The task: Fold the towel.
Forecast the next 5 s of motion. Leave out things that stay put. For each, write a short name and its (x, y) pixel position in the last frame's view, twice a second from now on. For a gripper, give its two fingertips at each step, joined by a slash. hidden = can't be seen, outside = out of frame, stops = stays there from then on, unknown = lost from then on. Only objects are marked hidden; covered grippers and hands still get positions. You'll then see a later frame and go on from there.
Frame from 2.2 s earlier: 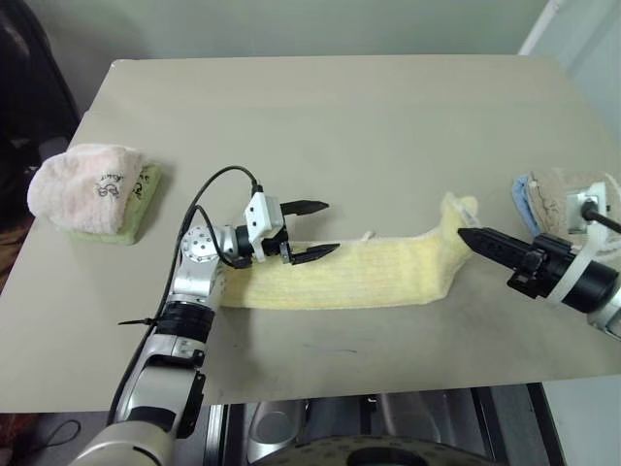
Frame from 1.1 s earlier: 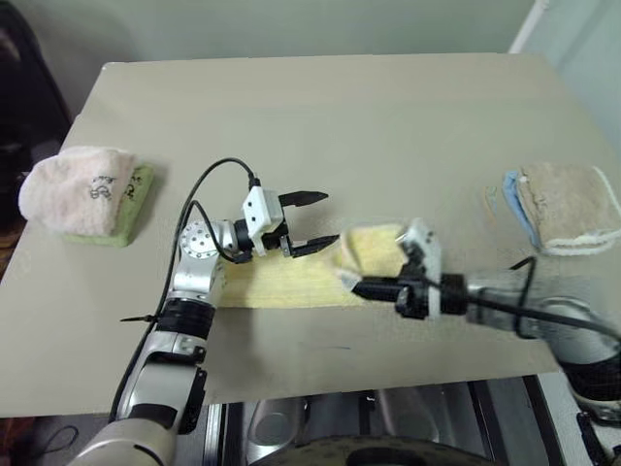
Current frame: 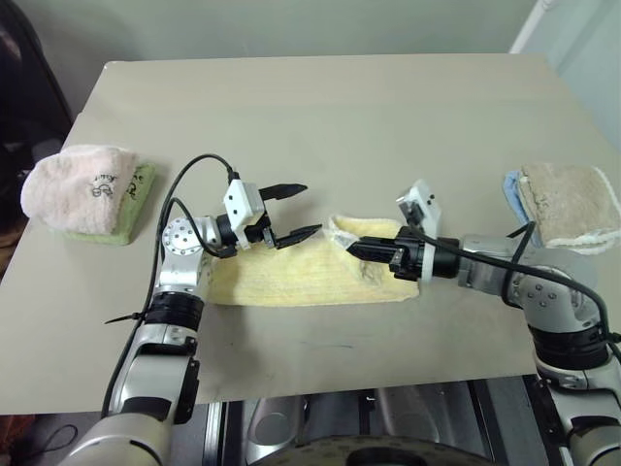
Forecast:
yellow towel: (313, 267) (313, 269) (313, 270) (313, 269) (312, 270) (310, 271) (306, 273) (301, 274) (296, 273) stops
left gripper: (309, 187)/(322, 225) (306, 175)/(321, 210) (314, 177)/(326, 204) (349, 246)/(349, 249) (345, 278)/(345, 281) (324, 261)/(325, 277) (252, 228)/(261, 252) (179, 284)/(198, 282) (175, 307)/(190, 289) (188, 301)/(200, 279) (193, 303)/(208, 282)
right gripper: (346, 248)/(346, 250) (349, 243)/(342, 260) (359, 231)/(347, 255) (369, 233)/(368, 236) (367, 247)/(366, 250) (363, 245)/(357, 257) (356, 232)/(340, 263) (339, 225)/(321, 257) (335, 225)/(315, 252) (339, 224)/(318, 248) (343, 222)/(321, 245)

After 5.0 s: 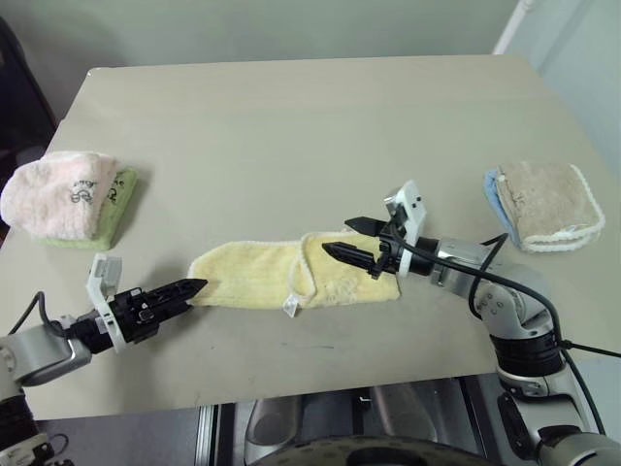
yellow towel: (294, 272) (290, 271) (292, 259) (312, 260) (324, 262) (337, 265) (342, 266) stops
left gripper: (193, 303)/(208, 282) (199, 282)/(202, 279) (210, 235)/(213, 232) (267, 232)/(270, 232) (309, 248)/(314, 254) (351, 263)/(358, 276) (354, 255)/(361, 271) (320, 248)/(322, 254) (326, 253)/(326, 256) (334, 256)/(335, 261) (318, 238)/(323, 255)
right gripper: (343, 222)/(321, 245) (348, 220)/(325, 243) (358, 216)/(335, 241) (377, 214)/(352, 238) (403, 212)/(376, 233) (430, 210)/(399, 228) (420, 211)/(395, 225) (370, 222)/(362, 228) (346, 236)/(345, 238) (354, 245)/(350, 250) (372, 229)/(357, 241)

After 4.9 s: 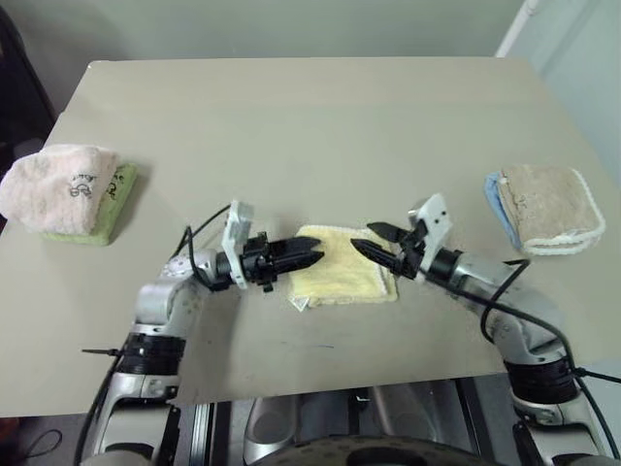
yellow towel: (343, 266) (342, 267) (338, 268) (328, 267) (328, 269) (333, 254) (424, 175) (577, 135) (571, 184) (571, 195) (575, 197)
left gripper: (321, 241)/(325, 254) (305, 224)/(315, 256) (293, 208)/(310, 250) (295, 214)/(311, 256) (297, 215)/(313, 257) (300, 210)/(317, 250) (290, 193)/(310, 223) (319, 201)/(336, 233) (325, 202)/(342, 235) (324, 206)/(342, 239) (326, 206)/(343, 240)
right gripper: (367, 225)/(350, 240) (393, 243)/(384, 248) (395, 259)/(390, 256) (359, 269)/(352, 265) (357, 275)/(353, 273) (363, 249)/(360, 247) (446, 174)/(443, 169) (611, 135)/(615, 126) (580, 197)/(582, 191) (568, 224)/(570, 214) (578, 226)/(580, 207)

